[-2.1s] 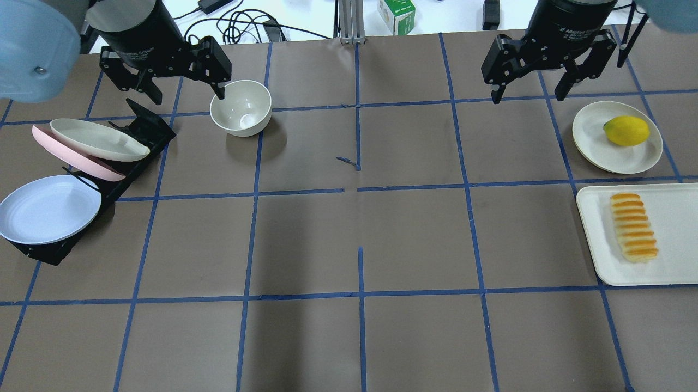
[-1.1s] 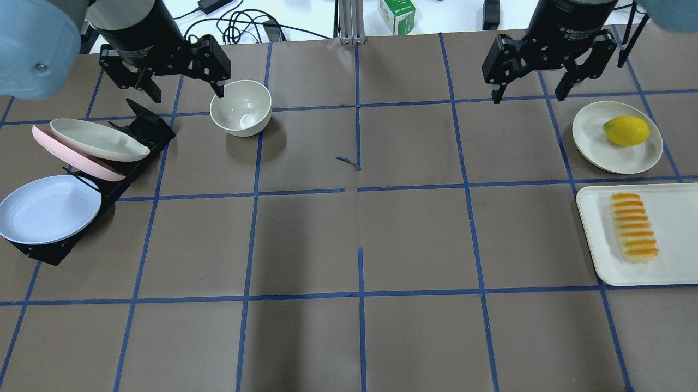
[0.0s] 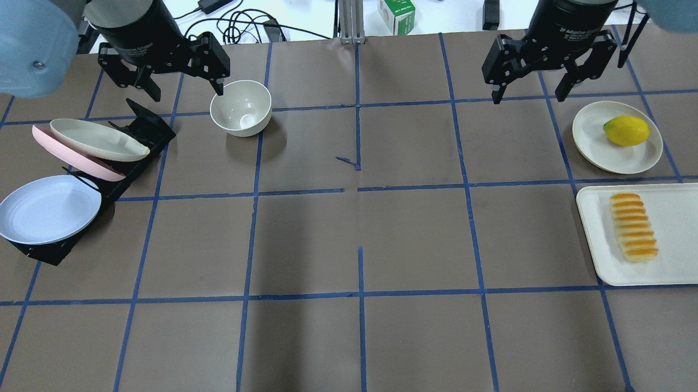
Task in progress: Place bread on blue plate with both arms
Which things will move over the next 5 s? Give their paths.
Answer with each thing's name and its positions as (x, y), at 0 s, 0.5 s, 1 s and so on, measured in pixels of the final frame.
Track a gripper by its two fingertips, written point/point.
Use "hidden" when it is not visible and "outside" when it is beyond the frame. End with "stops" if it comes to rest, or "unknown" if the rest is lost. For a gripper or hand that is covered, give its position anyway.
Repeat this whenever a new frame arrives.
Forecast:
robot's left gripper: (164, 96)/(220, 90) (165, 98)/(222, 91) (164, 99)/(221, 92) (160, 100)/(217, 94) (81, 92)/(141, 78) outside outside outside/(11, 207) outside/(18, 217) outside/(18, 225) (4, 230)/(5, 230)

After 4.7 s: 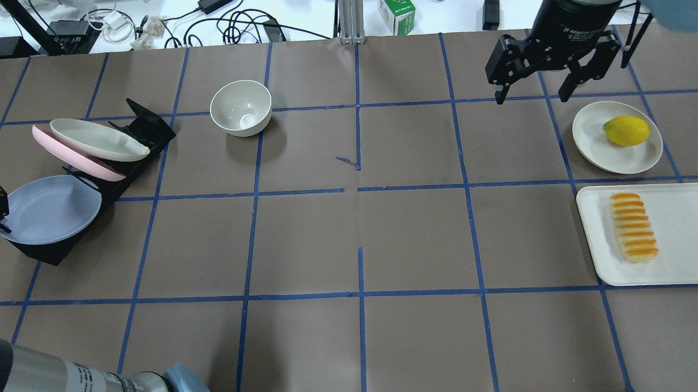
blue plate: (49, 209) (48, 210) (35, 207) (4, 206) (6, 171) (113, 124) (214, 106) (287, 123) (330, 142) (346, 165) (357, 181)
ridged golden bread: (634, 226) (634, 226) (634, 226) (634, 226) (634, 226) (634, 226) (634, 226) (634, 226) (637, 214) (643, 191) (628, 166)
robot's left gripper: (1, 236)/(14, 227) (2, 229)/(2, 229) outside outside outside (23, 114)/(23, 114) (184, 114)/(184, 114) (262, 138)/(262, 138) (297, 151)/(297, 151) (316, 174)/(316, 174) (310, 176)/(315, 176)
robot's right gripper: (500, 99)/(559, 98) (503, 99)/(562, 97) (525, 96)/(584, 95) (544, 113)/(601, 111) (583, 145)/(634, 143) (612, 204)/(657, 203) (617, 224)/(660, 222) (612, 222)/(653, 219) (622, 219)/(642, 217) (649, 194)/(655, 193) (625, 157)/(630, 157)

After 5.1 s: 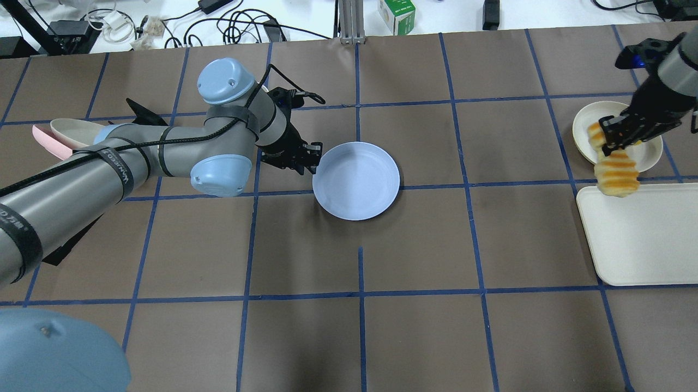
ridged golden bread: (613, 159) (500, 152) (397, 177) (365, 185) (362, 183) (369, 183) stops
robot's left gripper: (308, 169)/(314, 169) (283, 140)/(298, 138) (220, 132)/(263, 125) (202, 134)/(253, 130) (202, 132)/(253, 130) (200, 130)/(251, 128) (181, 120)/(235, 119) stops
robot's right gripper: (606, 151)/(611, 151) (498, 139)/(503, 139) (398, 157)/(403, 157) (366, 167)/(370, 168) (358, 167)/(369, 170) (349, 151)/(385, 159) (406, 110)/(451, 115) (474, 92)/(529, 93) (489, 98)/(546, 94) (492, 102)/(549, 97) (492, 103)/(549, 98)

